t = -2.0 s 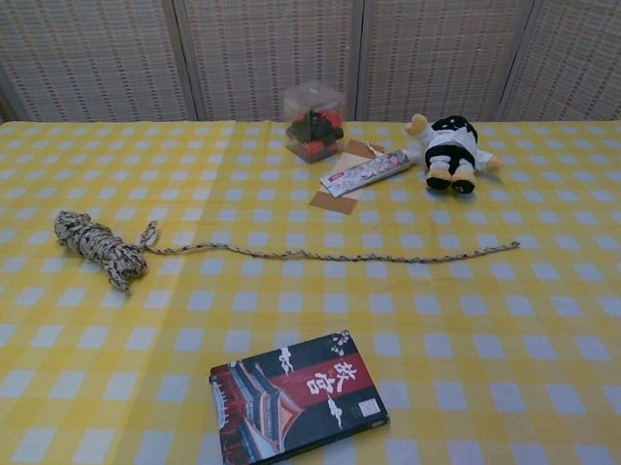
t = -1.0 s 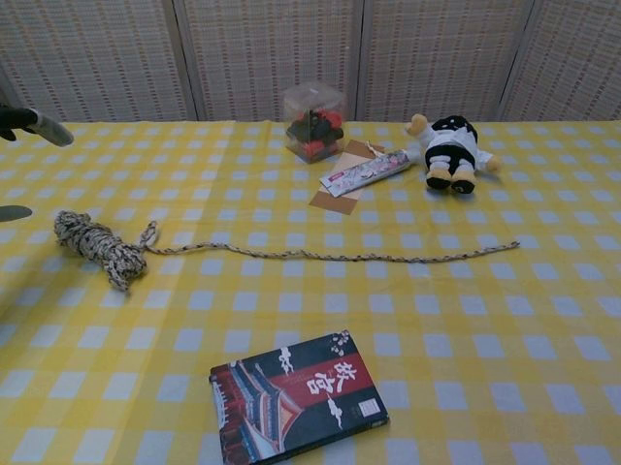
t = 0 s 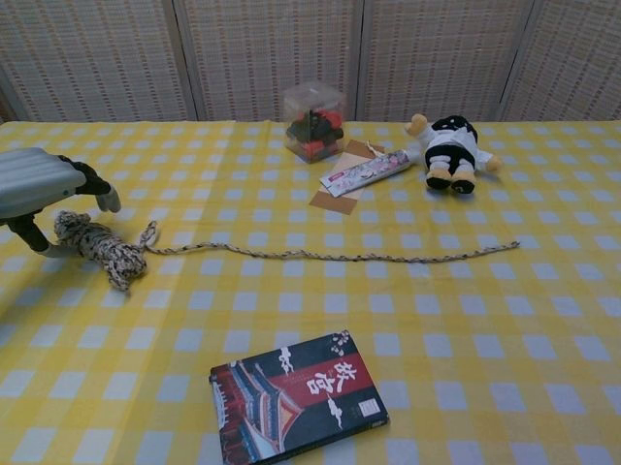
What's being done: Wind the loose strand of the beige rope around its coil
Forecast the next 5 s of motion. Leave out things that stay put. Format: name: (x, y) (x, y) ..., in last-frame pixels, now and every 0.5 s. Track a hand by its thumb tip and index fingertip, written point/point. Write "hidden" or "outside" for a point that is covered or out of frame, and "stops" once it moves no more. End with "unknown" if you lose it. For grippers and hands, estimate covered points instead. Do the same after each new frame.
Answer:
beige speckled rope coil: (163, 251) (163, 251) (158, 242) (138, 220) (114, 188) (111, 185) (108, 185) (108, 187) (107, 188) (106, 190) (104, 182)
left robot hand: (75, 251)/(116, 209) (78, 250)/(119, 229) (80, 246)/(105, 225) (69, 229)/(74, 195) (23, 197)/(23, 153) (16, 197)/(16, 151) (12, 198)/(12, 152) (11, 202)/(12, 155) (11, 204)/(11, 157) (9, 206)/(9, 159) (7, 197)/(6, 150)
right robot hand: outside outside outside outside (568, 212)/(537, 180) (450, 238)/(429, 214) (407, 260)/(392, 239) (389, 263)/(379, 246) (379, 263)/(375, 249) (375, 263)/(373, 254) (374, 261)/(373, 254)

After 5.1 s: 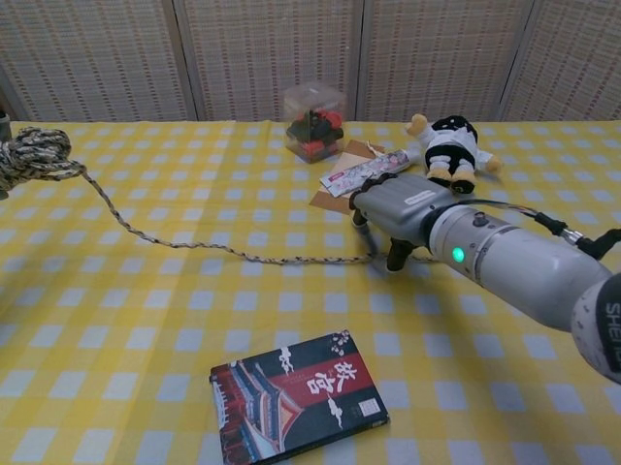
beige speckled rope coil: (104, 180) (112, 139) (155, 131) (201, 132) (233, 128) (243, 103) (211, 74) (181, 59) (159, 58) (141, 59) (140, 75)
left robot hand: (7, 195)/(6, 148) (54, 144)/(42, 95) (132, 137)/(118, 94) (194, 145)/(183, 102) (230, 149)/(217, 102) (239, 131)/(221, 77) (211, 95)/(191, 31) (181, 63)/(159, 7) (154, 45)/(133, 0) (128, 50)/(111, 5) (129, 77)/(113, 32)
right robot hand: (374, 261)/(373, 254) (351, 218)/(351, 210) (289, 138)/(289, 128) (226, 57)/(228, 47) (236, 30)/(238, 21) (284, 35)/(286, 26) (340, 77)/(341, 68) (367, 135)/(369, 127) (375, 186)/(376, 179) (337, 193)/(338, 186) (252, 137)/(254, 129)

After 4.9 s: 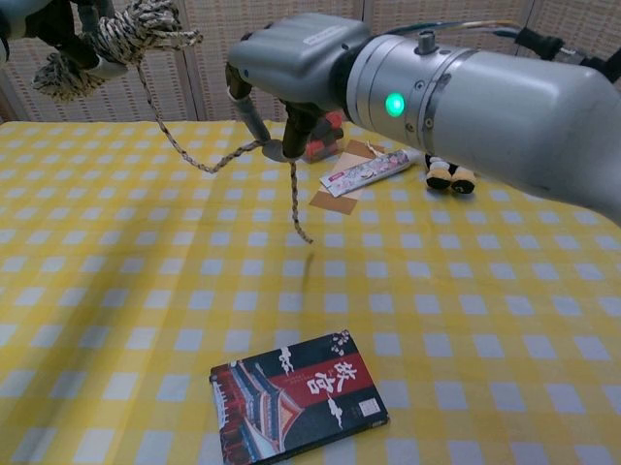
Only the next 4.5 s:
beige speckled rope coil: (140, 70) (146, 94) (171, 118) (190, 126) (206, 108) (201, 76) (175, 58) (153, 51) (129, 65) (105, 69)
left robot hand: (126, 70)/(109, 24) (142, 104)/(131, 62) (163, 135)/(154, 94) (186, 147)/(177, 101) (206, 134)/(190, 80) (203, 98)/(180, 39) (179, 67)/(155, 11) (160, 58)/(136, 0) (135, 76)/(110, 17) (111, 79)/(85, 21)
right robot hand: (264, 148)/(265, 140) (214, 96)/(217, 88) (205, 65)/(208, 56) (218, 58)/(220, 50) (238, 67)/(240, 58) (270, 88)/(270, 78) (298, 115)/(300, 107) (324, 134)/(301, 93) (426, 108)/(393, 17) outside

